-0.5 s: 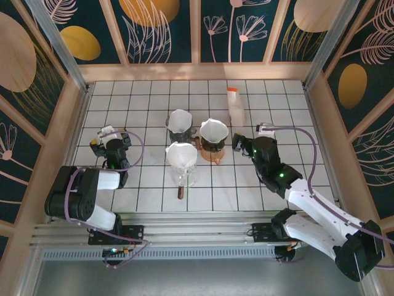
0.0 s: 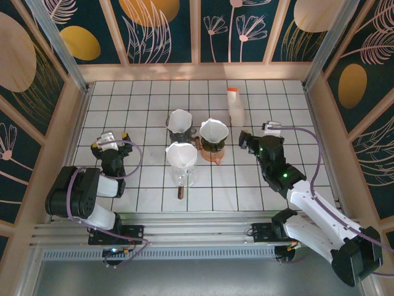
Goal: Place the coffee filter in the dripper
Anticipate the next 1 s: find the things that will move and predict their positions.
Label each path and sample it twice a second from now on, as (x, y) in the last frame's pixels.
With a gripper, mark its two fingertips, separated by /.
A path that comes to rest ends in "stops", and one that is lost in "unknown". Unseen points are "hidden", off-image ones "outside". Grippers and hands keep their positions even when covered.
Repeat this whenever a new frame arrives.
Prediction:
robot's right gripper: (247, 131)/(270, 135) (265, 138)/(287, 141) (269, 133)/(290, 137)

